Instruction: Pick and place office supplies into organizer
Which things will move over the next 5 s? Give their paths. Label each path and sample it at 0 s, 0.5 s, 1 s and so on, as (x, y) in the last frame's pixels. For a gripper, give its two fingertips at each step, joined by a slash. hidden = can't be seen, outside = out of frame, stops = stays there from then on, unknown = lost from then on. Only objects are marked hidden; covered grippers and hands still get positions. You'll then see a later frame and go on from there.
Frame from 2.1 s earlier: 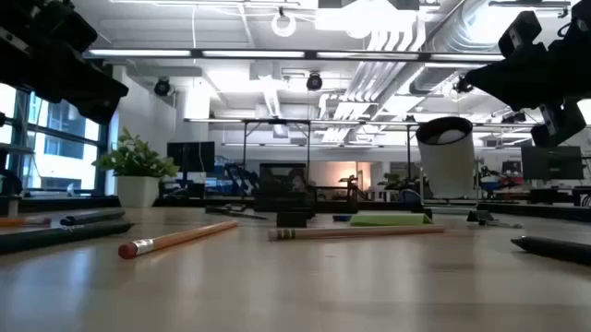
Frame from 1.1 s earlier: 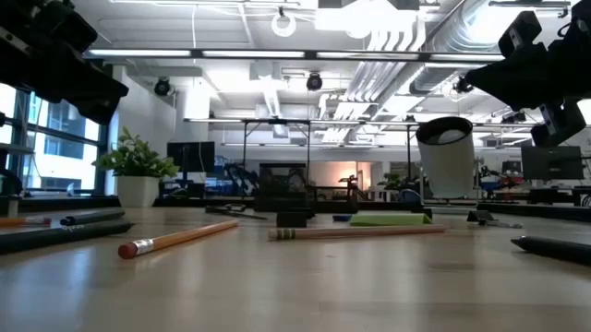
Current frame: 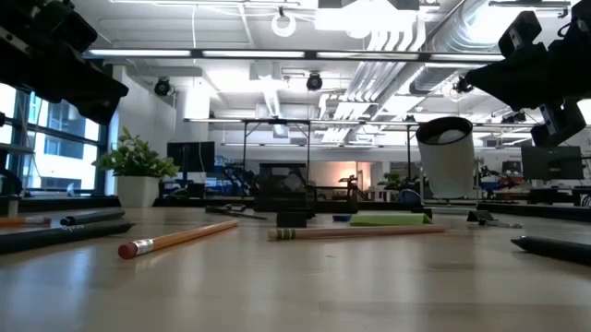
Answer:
robot's left gripper: (124, 93)/(124, 93) (124, 93)/(124, 93) (126, 87)/(126, 87) (129, 74)/(129, 74) (143, 61)/(143, 61) (140, 30)/(140, 30) (166, 20)/(166, 20) (229, 21)/(229, 19) (243, 37)/(242, 33) (239, 49)/(237, 47) (237, 51)/(235, 48)
robot's right gripper: (465, 82)/(465, 82) (465, 82)/(465, 82) (459, 84)/(459, 84) (470, 60)/(470, 60) (471, 59)/(471, 59) (454, 81)/(453, 84) (426, 126)/(427, 129) (378, 146)/(377, 147) (317, 168)/(316, 166) (309, 203)/(294, 195) (310, 205)/(293, 198)

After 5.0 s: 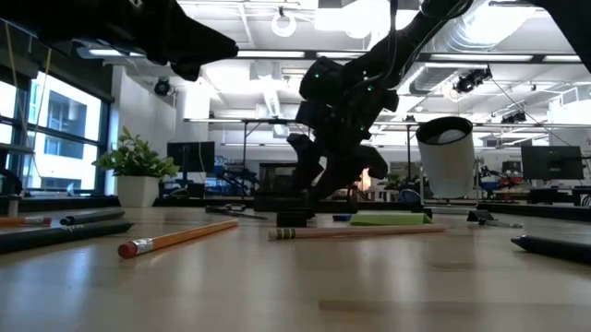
small black office item: (302, 213) (302, 213) (315, 213) (328, 213) (328, 213) (328, 213) (332, 213) (340, 214) stops
robot's left gripper: (237, 51)/(235, 48) (237, 52)/(235, 49) (237, 52)/(234, 49) (237, 53)/(234, 50) (238, 51)/(236, 47) (248, 4)/(247, 0) (242, 2)/outside (242, 6)/(238, 2) (241, 9)/(238, 5) (241, 12)/(237, 8) (240, 13)/(237, 10)
robot's right gripper: (310, 205)/(293, 198) (314, 223)/(295, 214) (318, 223)/(308, 220) (315, 190)/(315, 190) (319, 189)/(322, 191) (310, 190)/(327, 196) (312, 215)/(335, 217) (332, 221)/(356, 218) (338, 221)/(358, 217) (340, 220)/(355, 216) (325, 206)/(332, 205)

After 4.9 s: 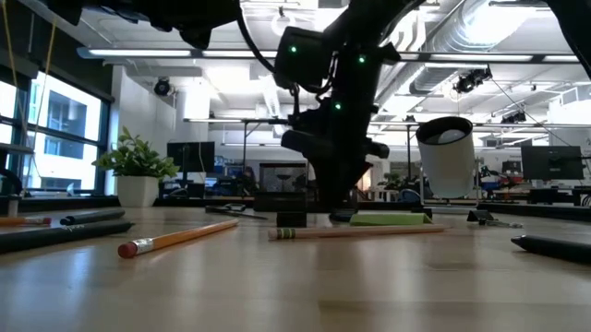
small black office item: (343, 215) (343, 215) (343, 215) (343, 215) (343, 215) (343, 215) (344, 213) (326, 199) (294, 160) hidden hidden
robot's right gripper: (326, 208)/(335, 206) (347, 208)/(353, 206) (361, 212)/(382, 202) (351, 213)/(373, 205) (337, 215)/(362, 210) (333, 216)/(358, 214) (345, 231)/(361, 229) (302, 189)/(316, 188) (282, 155)/(291, 155) (286, 157)/(299, 155) (299, 167)/(309, 165)

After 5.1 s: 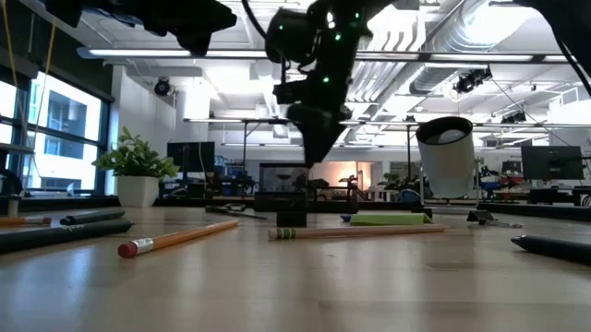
small blue office item: (352, 219) (352, 219) (352, 219) (352, 219) (352, 219) (314, 178) (276, 137) (281, 144) (284, 148) hidden hidden
robot's left gripper: (234, 21)/(230, 17) (233, 23)/(230, 18) (233, 34)/(230, 29) (233, 33)/(230, 29) (232, 36)/(229, 32) (232, 37)/(229, 32) (232, 37)/(229, 32) (233, 37)/(229, 33) (234, 38)/(230, 34) (230, 47)/(227, 44) (231, 41)/(228, 36)
robot's right gripper: (312, 168)/(320, 162) (347, 175)/(342, 170) (365, 208)/(357, 204) (365, 218)/(354, 211) (370, 224)/(365, 222) (356, 198)/(354, 197) (277, 138)/(278, 137) (281, 146)/(282, 146) (284, 150)/(287, 150) (307, 161)/(309, 167) (383, 181)/(379, 181)

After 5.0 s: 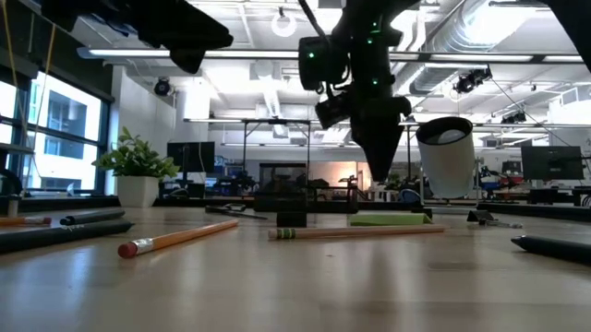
robot's left gripper: (231, 41)/(228, 36) (225, 52)/(222, 48) (231, 62)/(230, 59) (214, 95)/(216, 94) (213, 159)/(216, 159) (234, 185)/(235, 187) (235, 200)/(236, 201) (227, 207)/(228, 209) (229, 211)/(230, 211) (231, 189)/(231, 189) (235, 129)/(235, 129)
robot's right gripper: (383, 181)/(379, 181) (415, 189)/(417, 188) (396, 157)/(400, 164) (360, 145)/(363, 149) (347, 133)/(349, 135) (357, 143)/(356, 145) (361, 143)/(359, 146) (355, 129)/(352, 134) (354, 127)/(351, 131) (371, 149)/(367, 152) (372, 151)/(369, 155)

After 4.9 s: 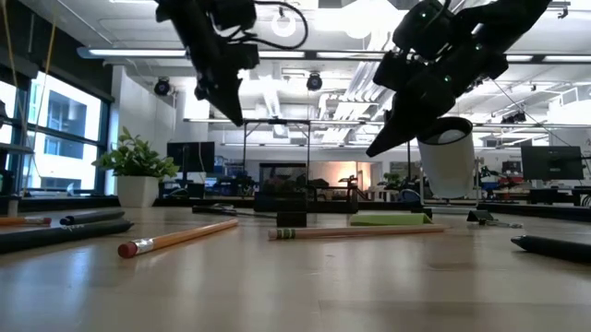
black-handled scissors: (231, 212) (231, 212) (231, 212) (231, 212) (232, 212) (234, 212) (234, 212) (244, 189) (259, 137) (257, 117) (258, 137)
robot's left gripper: (239, 127)/(239, 127) (218, 172)/(222, 174) (219, 194)/(222, 196) (224, 198)/(226, 199) (220, 208)/(221, 208) (223, 218)/(225, 219) (223, 217)/(224, 218) (238, 183)/(238, 183) (246, 107)/(246, 107) (243, 74)/(243, 74) (248, 106)/(248, 106)
robot's right gripper: (371, 153)/(369, 155) (348, 122)/(346, 126) (349, 124)/(347, 128) (348, 121)/(346, 126) (350, 121)/(347, 126) (350, 121)/(347, 126) (351, 122)/(348, 126) (336, 139)/(334, 143) (319, 173)/(321, 175) (320, 173)/(321, 176) (322, 176)/(324, 180)

